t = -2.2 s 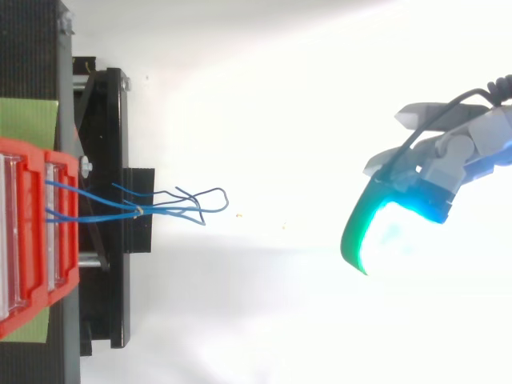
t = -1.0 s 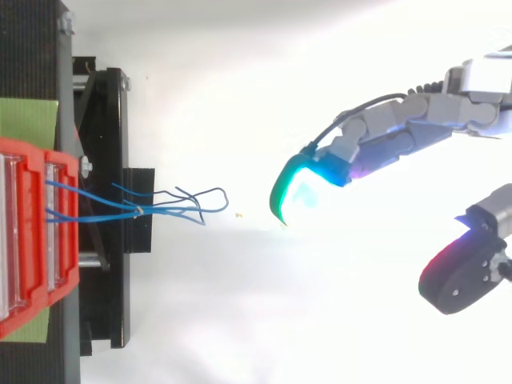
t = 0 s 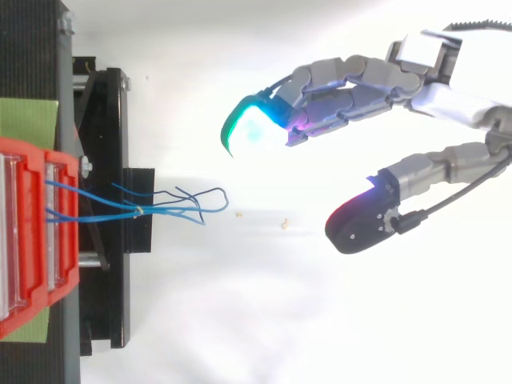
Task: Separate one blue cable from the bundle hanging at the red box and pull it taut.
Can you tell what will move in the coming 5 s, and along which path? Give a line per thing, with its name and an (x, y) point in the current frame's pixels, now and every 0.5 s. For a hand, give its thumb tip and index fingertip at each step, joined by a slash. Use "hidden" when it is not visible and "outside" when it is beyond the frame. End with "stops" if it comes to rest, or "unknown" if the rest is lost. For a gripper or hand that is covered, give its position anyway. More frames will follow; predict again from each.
robot hand with glowing fingertips: (325, 234)/(238, 157) (286, 226)/(208, 149) (238, 234)/(170, 168) (227, 257)/(162, 194) (208, 263)/(145, 207) (194, 275)/(131, 221) (192, 285)/(133, 236) (193, 294)/(138, 252) (194, 277)/(140, 237) (197, 257)/(145, 222) (189, 251)/(140, 215)

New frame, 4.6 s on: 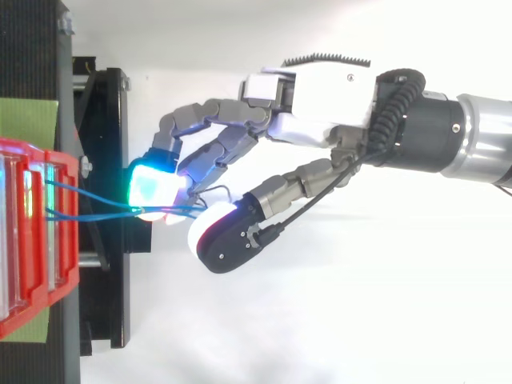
blue cable: (146, 204) (147, 206) (146, 216) (145, 206) (145, 200) (147, 203) (151, 203) (162, 207) (164, 205) (168, 200) (174, 196)
blue cable: (132, 210) (132, 214) (132, 220) (131, 218) (131, 217) (132, 222) (133, 227) (133, 229) (133, 235) (129, 239) (128, 237)
robot hand with glowing fingertips: (198, 254)/(146, 219) (187, 250)/(138, 214) (185, 261)/(143, 227) (176, 254)/(134, 225) (171, 256)/(129, 229) (176, 272)/(142, 241) (180, 268)/(160, 246) (174, 258)/(169, 251) (183, 270)/(172, 251) (182, 260)/(178, 250) (177, 245)/(184, 246)

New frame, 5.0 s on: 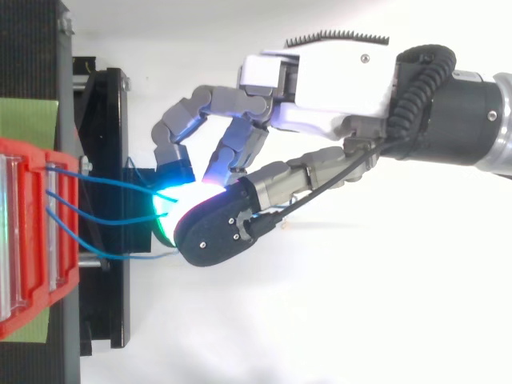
blue cable: (174, 196) (173, 190) (172, 185) (174, 184) (175, 181) (174, 179) (175, 172) (175, 170) stops
blue cable: (146, 213) (144, 205) (143, 200) (144, 203) (146, 208) (145, 203) (143, 199) stops
robot hand with glowing fingertips: (177, 245)/(184, 246) (171, 233)/(188, 244) (168, 227)/(190, 242) (178, 240)/(189, 242) (176, 242)/(187, 239) (193, 263)/(186, 232) (179, 234)/(185, 225) (166, 213)/(183, 220) (170, 220)/(182, 219) (180, 232)/(182, 218) (178, 227)/(182, 216)

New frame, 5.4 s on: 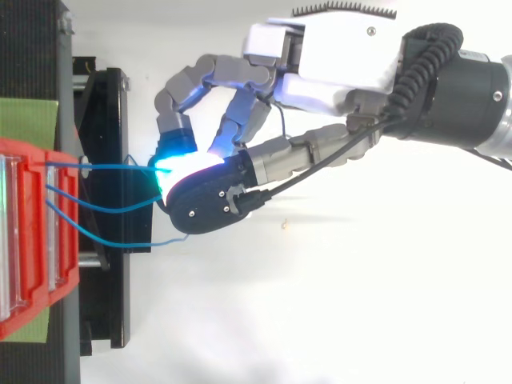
blue cable: (176, 167) (176, 162) (174, 162) (174, 168) (177, 163) (177, 163) (176, 164) (176, 160) (176, 158) (176, 157) (178, 152)
blue cable: (144, 201) (145, 204) (144, 201) (145, 204) (146, 218) (145, 211) (145, 214) (145, 218) (142, 219) stops
robot hand with glowing fingertips: (167, 213)/(182, 215) (179, 230)/(179, 211) (188, 235)/(177, 208) (166, 212)/(176, 211) (187, 245)/(175, 211) (170, 200)/(175, 209) (185, 230)/(174, 210) (178, 204)/(174, 208) (169, 181)/(176, 204) (179, 202)/(179, 202) (186, 207)/(179, 198)

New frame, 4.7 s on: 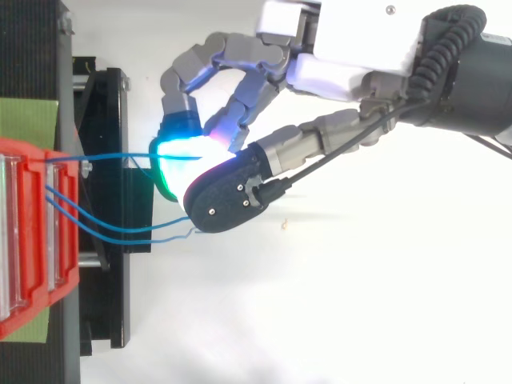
blue cable: (176, 156) (179, 149) (183, 142) (181, 140) (182, 127) (183, 122) (181, 129) (185, 136) (188, 144) (190, 149) (190, 149)
robot hand with glowing fingertips: (185, 212)/(179, 201) (187, 204)/(178, 196) (183, 200)/(175, 197) (172, 175)/(171, 189) (168, 115)/(179, 151) (170, 92)/(188, 134) (171, 110)/(192, 145) (172, 150)/(190, 166) (173, 191)/(188, 186) (171, 207)/(187, 198) (163, 188)/(188, 197)

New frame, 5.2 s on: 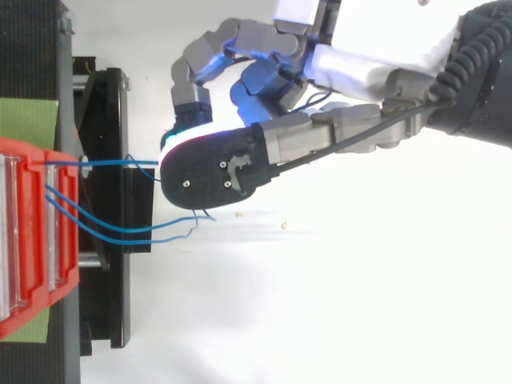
blue cable: (190, 150) (190, 148) (190, 148) (190, 152) (191, 157) (192, 165) (197, 155) (210, 124) (212, 124) (210, 130) (208, 136)
robot hand with glowing fingertips: (160, 180)/(189, 196) (169, 190)/(191, 194) (166, 192)/(192, 193) (174, 198)/(202, 199) (184, 206)/(211, 204) (198, 212)/(224, 209) (204, 200)/(227, 196) (217, 163)/(233, 157) (218, 154)/(235, 152) (216, 152)/(235, 157) (214, 149)/(236, 161)

